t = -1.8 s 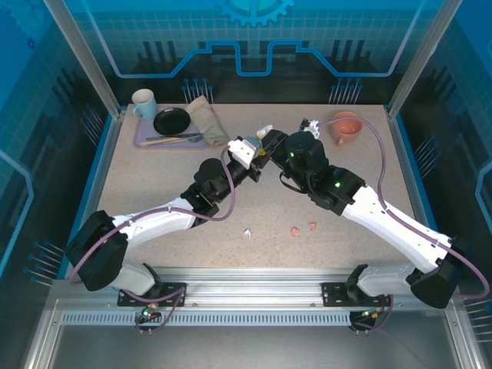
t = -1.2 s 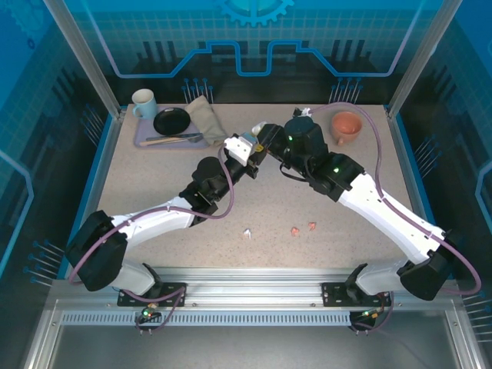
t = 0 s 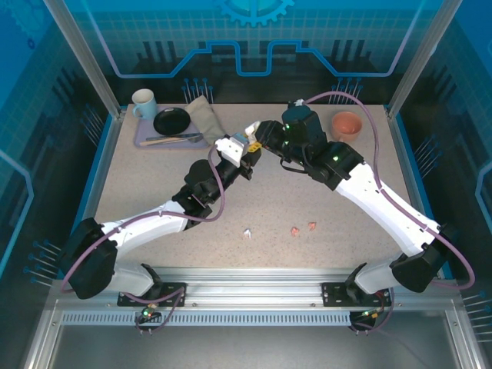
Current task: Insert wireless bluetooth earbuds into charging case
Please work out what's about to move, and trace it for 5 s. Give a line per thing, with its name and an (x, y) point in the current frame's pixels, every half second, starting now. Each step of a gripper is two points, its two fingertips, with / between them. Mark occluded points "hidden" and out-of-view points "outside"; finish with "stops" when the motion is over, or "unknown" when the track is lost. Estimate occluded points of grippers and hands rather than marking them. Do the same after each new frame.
white charging case: (254, 132) (254, 134) (255, 139) (252, 143) (254, 156) (256, 162) (255, 161) (255, 160) hidden hidden hidden
white earbud: hidden (253, 138) (254, 143) (251, 146) (253, 158) (254, 163) hidden hidden hidden hidden hidden
robot's left gripper: (254, 135)/(259, 139) (253, 137)/(258, 141) (253, 142)/(258, 146) (250, 146)/(255, 150) (251, 160)/(254, 165) (256, 163)/(257, 169) (255, 160)/(256, 165) (255, 159)/(256, 164) stops
robot's right gripper: (264, 126)/(270, 130) (267, 128)/(270, 130) (273, 131)/(276, 133) (277, 131)/(279, 132) (265, 133)/(268, 132) (258, 137)/(260, 136) (253, 141)/(255, 140) (254, 140)/(256, 139) (250, 141)/(253, 140) (248, 142)/(251, 141) (245, 142)/(252, 139)

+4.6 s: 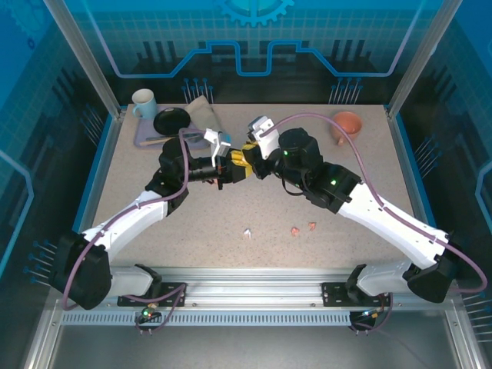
white charging case: hidden hidden hidden (247, 152) (234, 144) (226, 138) (222, 136) (219, 134) stops
white earbud: hidden hidden hidden hidden (230, 148) (223, 143) (220, 141) (217, 139) stops
robot's left gripper: (254, 157)/(255, 162) (253, 156)/(255, 161) (251, 155)/(253, 159) (250, 153)/(252, 157) (231, 145)/(235, 150) (224, 139)/(228, 144) (221, 137)/(226, 141) (217, 135)/(222, 140) stops
robot's right gripper: (248, 142)/(251, 140) (245, 143)/(251, 139) (235, 141)/(250, 134) (243, 124)/(263, 123) (287, 142)/(307, 150) (274, 164)/(294, 171) (254, 202)/(274, 206) (240, 219)/(257, 214) (242, 231)/(256, 223) stops

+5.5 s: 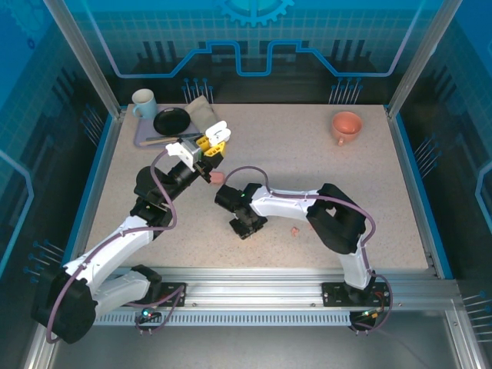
white charging case: (218, 133) (219, 135) (226, 137) (232, 139) stops
white earbud: (216, 138) (217, 140) (223, 141) (229, 143) (230, 141) (229, 141) (229, 141) (229, 141) hidden hidden hidden
robot's left gripper: (217, 135)/(222, 139) (217, 136)/(222, 140) (225, 143)/(229, 148) (232, 140)/(236, 145) (233, 139)/(237, 144) stops
robot's right gripper: (247, 229)/(253, 225) (261, 208)/(267, 206) (281, 139)/(288, 138) (254, 118)/(262, 116) (244, 118)/(252, 116) (243, 120)/(251, 119) (241, 123)/(248, 121) (237, 128)/(246, 124) (236, 127)/(250, 122) (234, 126)/(249, 120) (238, 122)/(253, 119)

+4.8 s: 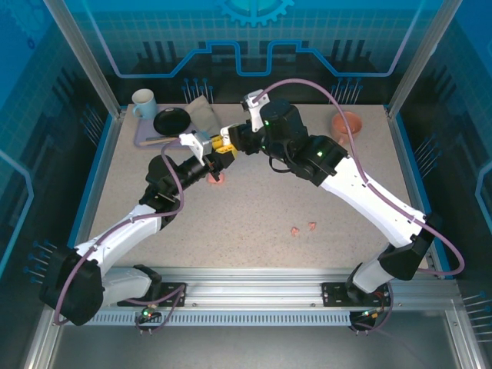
white charging case: (232, 136) (232, 136) (233, 135) (233, 133) (234, 134) (237, 136) (241, 141) (247, 143) (254, 144) (263, 151) hidden
robot's left gripper: (232, 136)/(236, 141) (232, 136)/(236, 141) (233, 137)/(237, 141) (233, 135)/(237, 139) (234, 135)/(238, 140) (235, 136)/(238, 141) (241, 141)/(244, 145) (246, 143)/(249, 148) (252, 141)/(255, 144) (265, 159)/(269, 158) (259, 172)/(268, 169)
robot's right gripper: (237, 123)/(252, 119) (234, 121)/(251, 117) (231, 127)/(256, 119) (231, 136)/(255, 127) (236, 132)/(260, 123) (243, 121)/(268, 116) (235, 105)/(258, 103) (250, 129)/(271, 127) (286, 147)/(308, 152) (291, 167)/(312, 174) (289, 168)/(310, 175)

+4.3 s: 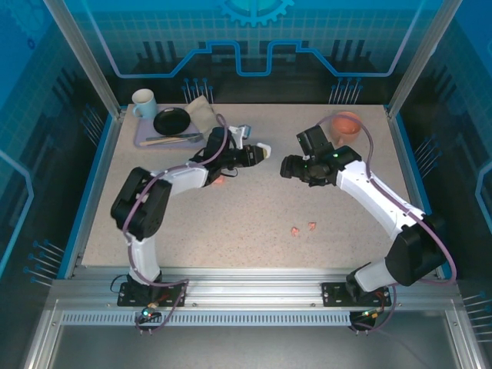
white charging case: (263, 151) hidden hidden hidden hidden (263, 169) (263, 169) hidden hidden hidden (263, 169)
pink charging case: (216, 178) (216, 178) (216, 178) (216, 178) (216, 178) (217, 178) (225, 184) (256, 207) (254, 211) (251, 214) (251, 214)
robot's left gripper: (262, 151)/(265, 151) (265, 166)/(269, 164) (250, 169)/(268, 163) (176, 138)/(198, 125) (141, 149)/(161, 130) (138, 157)/(158, 139) (144, 163)/(161, 143) (176, 181)/(192, 164) (202, 201)/(219, 187) (199, 189)/(216, 175) (190, 179)/(209, 165)
robot's right gripper: (290, 166)/(312, 173) (291, 167)/(312, 174) (283, 166)/(306, 173) (230, 161)/(257, 164) (211, 170)/(235, 172) (210, 172)/(230, 174) (220, 177)/(234, 178) (252, 199)/(266, 202) (249, 199)/(268, 206) (245, 199)/(267, 208) (223, 211)/(244, 219)

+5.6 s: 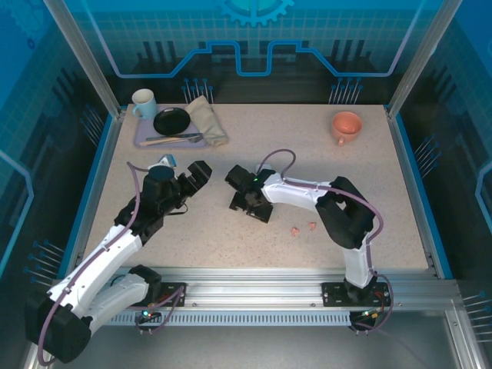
pink charging case: hidden hidden hidden (253, 209) (252, 206) (257, 190) (256, 178) (253, 175) stops
robot's left gripper: (189, 180)/(207, 166) (190, 181)/(209, 167) (190, 181)/(209, 168) (190, 182)/(209, 168) (190, 182)/(209, 169) (202, 200)/(219, 189) (233, 194)/(246, 192) (248, 179)/(258, 178) (252, 176)/(258, 175) (253, 174)/(258, 174) (254, 172)/(257, 172)
robot's right gripper: (241, 204)/(261, 213) (240, 185)/(265, 193) (246, 201)/(268, 204) (246, 202)/(264, 205) (247, 202)/(262, 205) (256, 182)/(270, 189) (254, 166)/(265, 176) (249, 164)/(260, 175) (252, 164)/(262, 176) stops

